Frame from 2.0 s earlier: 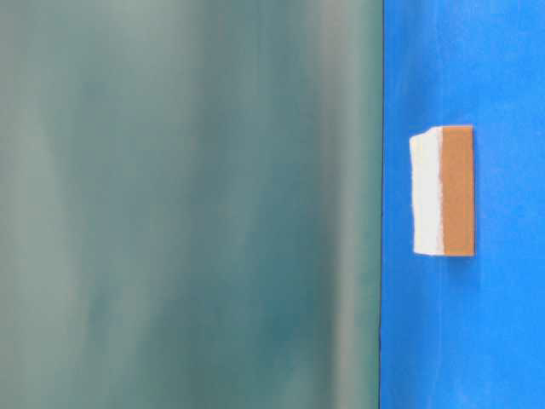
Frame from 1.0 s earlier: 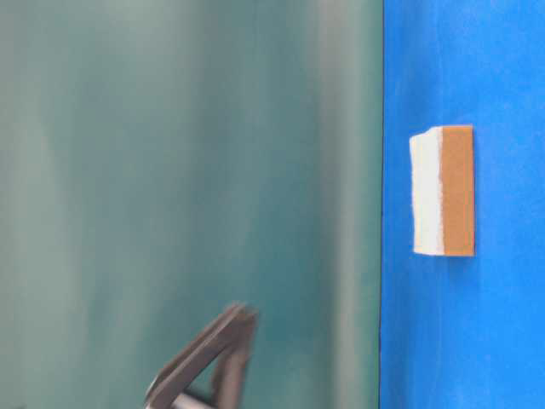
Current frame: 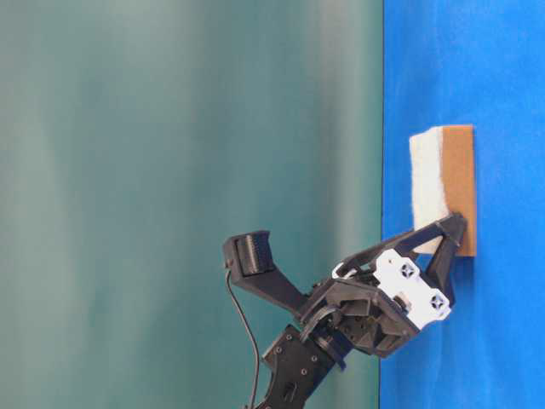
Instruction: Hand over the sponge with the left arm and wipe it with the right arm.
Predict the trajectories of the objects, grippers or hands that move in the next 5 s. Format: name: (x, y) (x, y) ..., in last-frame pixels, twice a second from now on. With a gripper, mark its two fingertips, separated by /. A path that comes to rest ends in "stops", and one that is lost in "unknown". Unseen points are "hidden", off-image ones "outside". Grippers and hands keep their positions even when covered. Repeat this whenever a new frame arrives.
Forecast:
orange and white sponge: (444, 191) (424, 191) (377, 193) (355, 193) (332, 193) (324, 193) (349, 204) (357, 207) (337, 186) (326, 167) (368, 163)
left gripper: (463, 217)/(451, 217) (440, 220)/(430, 220) (380, 223)/(371, 223) (360, 231)/(354, 229) (340, 239)/(337, 235) (334, 244)/(332, 239) (342, 250)/(339, 244) (344, 250)/(341, 244) (287, 280)/(295, 287) (209, 359)/(227, 371) outside
right gripper: outside outside outside outside (158, 21)/(158, 44) (231, 81)/(226, 117) (352, 182)/(319, 188) (378, 197)/(340, 198) (351, 172)/(334, 171) (339, 150)/(333, 150) (383, 147)/(376, 147)

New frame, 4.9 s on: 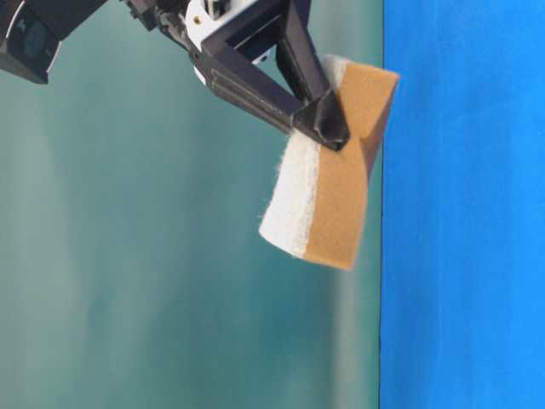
orange and white sponge: (330, 163) (516, 166) (535, 169) (476, 163) (505, 166) (520, 170) (479, 168) (470, 166) (541, 174) (525, 172) (507, 172)
right gripper: (344, 146)/(339, 147) (537, 150)/(526, 150) (543, 157)/(539, 157) (485, 156)/(480, 154) (509, 147)/(507, 150) (522, 147)/(520, 151) (485, 157)/(479, 157) (476, 157)/(471, 156) (543, 155)/(542, 159) (533, 159)/(526, 160) (516, 163)/(507, 161)

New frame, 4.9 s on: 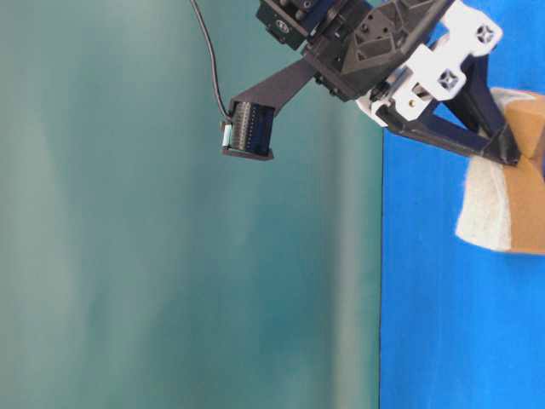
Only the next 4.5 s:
orange and white sponge: (508, 171) (505, 174) (502, 178) (506, 182) stops
right gripper: (517, 163)/(508, 161) (514, 165)/(505, 164) (539, 164)/(485, 165) (497, 164)/(450, 168) (340, 134)/(313, 145) (262, 101)/(245, 120) (183, 40)/(182, 61) outside outside outside

